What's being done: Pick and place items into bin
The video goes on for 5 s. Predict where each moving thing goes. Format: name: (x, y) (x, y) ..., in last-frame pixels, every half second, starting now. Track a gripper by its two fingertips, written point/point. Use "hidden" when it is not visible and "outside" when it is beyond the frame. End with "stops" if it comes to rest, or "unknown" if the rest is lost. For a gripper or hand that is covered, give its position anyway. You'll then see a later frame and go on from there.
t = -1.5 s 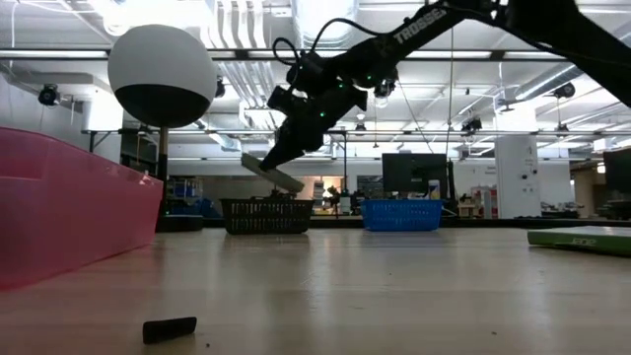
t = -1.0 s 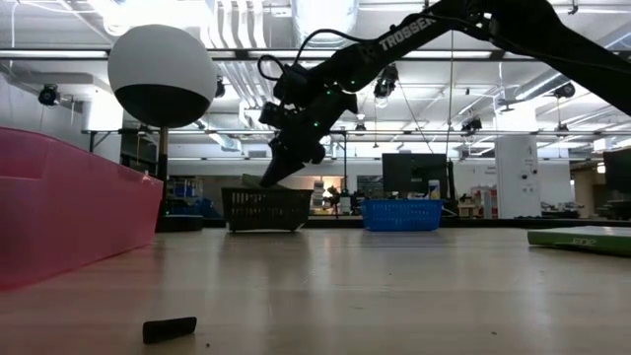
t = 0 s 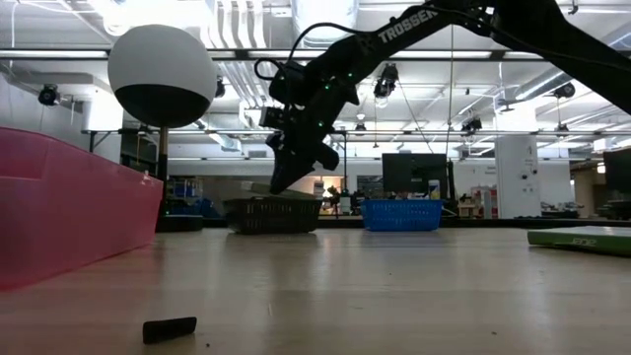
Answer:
robot's left gripper: outside outside outside outside outside outside outside (438, 31)/(444, 7) (443, 49)/(449, 26) (432, 74)/(439, 50) (430, 76)/(439, 49)
robot's right gripper: (272, 191)/(272, 191) (275, 192)/(272, 189) (277, 123)/(277, 123) (335, 55)/(335, 58) (440, 58)/(439, 68) (553, 81)/(546, 102) (622, 104)/(591, 125) outside/(596, 149) outside (620, 201)/outside outside

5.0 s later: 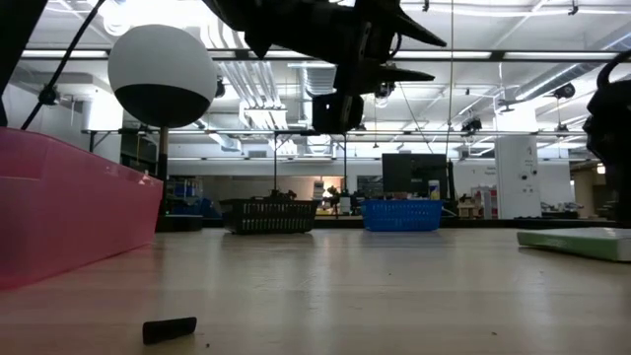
green and white Acer box: (591, 243) (583, 243) (575, 244) (568, 245) (566, 245) (563, 246) (547, 248) (534, 250) (525, 250) (496, 240) (456, 224)
robot's left gripper: (430, 76)/(439, 49) (410, 154)/(424, 131) (445, 192)/(459, 169) (446, 201)/(461, 178) (450, 200)/(467, 175) (447, 214)/(463, 190) (446, 216)/(463, 192) (423, 246)/(444, 223) (424, 247)/(445, 225) (426, 254)/(448, 231) (426, 255)/(448, 233)
robot's right gripper: outside (598, 219)/(629, 251) (557, 196)/(584, 231) (596, 209)/(622, 246) (574, 173)/(601, 216) (592, 204)/(622, 243) (552, 217)/(579, 254) (519, 204)/(549, 247) (545, 203)/(581, 253) (492, 171)/(517, 230) (466, 139)/(484, 202)

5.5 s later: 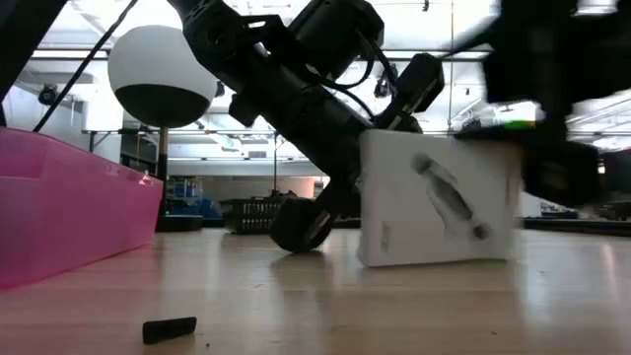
robot's left gripper: (435, 249)/(457, 224) (443, 242)/(466, 215) (485, 175)/(503, 140) (504, 133)/(517, 97) (500, 140)/(513, 105) (500, 135)/(513, 99) (499, 134)/(511, 96) (496, 131)/(508, 93) (494, 132)/(505, 93) stops
robot's right gripper: (421, 100)/(435, 160) (395, 94)/(408, 149) outside outside outside outside outside outside outside outside outside

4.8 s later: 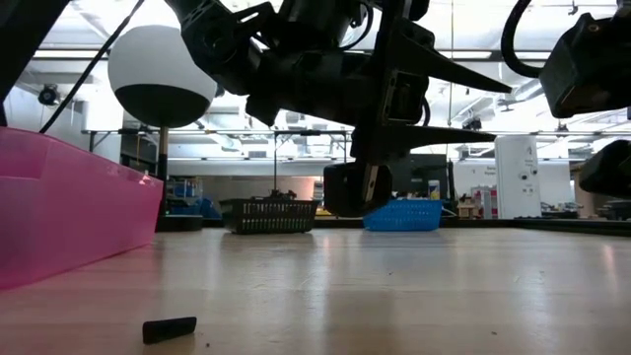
green and white Acer box: hidden hidden hidden hidden (623, 118) (562, 123) (451, 116) (376, 113) (338, 132) (315, 149) (300, 157)
robot's left gripper: (492, 131)/(503, 93) (490, 119)/(500, 81) (484, 117)/(493, 80) (481, 116)/(490, 78) (464, 9)/outside outside outside outside outside outside outside
robot's right gripper: outside outside outside outside outside (530, 136)/(530, 136) (428, 124)/(428, 124) (373, 111)/(373, 111) (336, 118)/(336, 118) (304, 140)/(304, 140) (282, 139)/(282, 139)

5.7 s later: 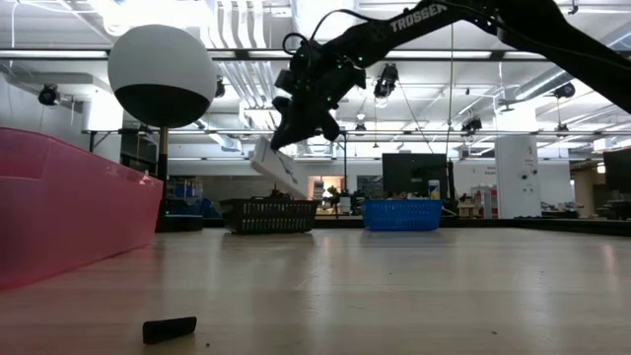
green and white Acer box: (280, 169) (271, 179) (261, 190) (255, 196) hidden hidden hidden hidden hidden hidden hidden
robot's right gripper: (270, 145)/(270, 145) (265, 150)/(265, 150) (267, 152)/(266, 152) (276, 160)/(273, 159) (282, 123)/(281, 125) (302, 8)/(302, 11) outside outside outside outside (489, 54)/(487, 57)

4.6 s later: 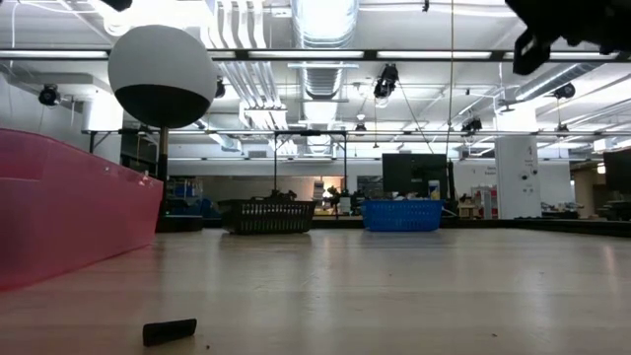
robot's left gripper: outside outside (147, 41)/(146, 40) (147, 54)/(147, 54) (147, 58)/(147, 58) (147, 59)/(147, 59) stops
robot's right gripper: outside (488, 61)/(487, 63) (485, 70)/(485, 70) (493, 89)/(493, 89) (506, 60)/(506, 61) stops

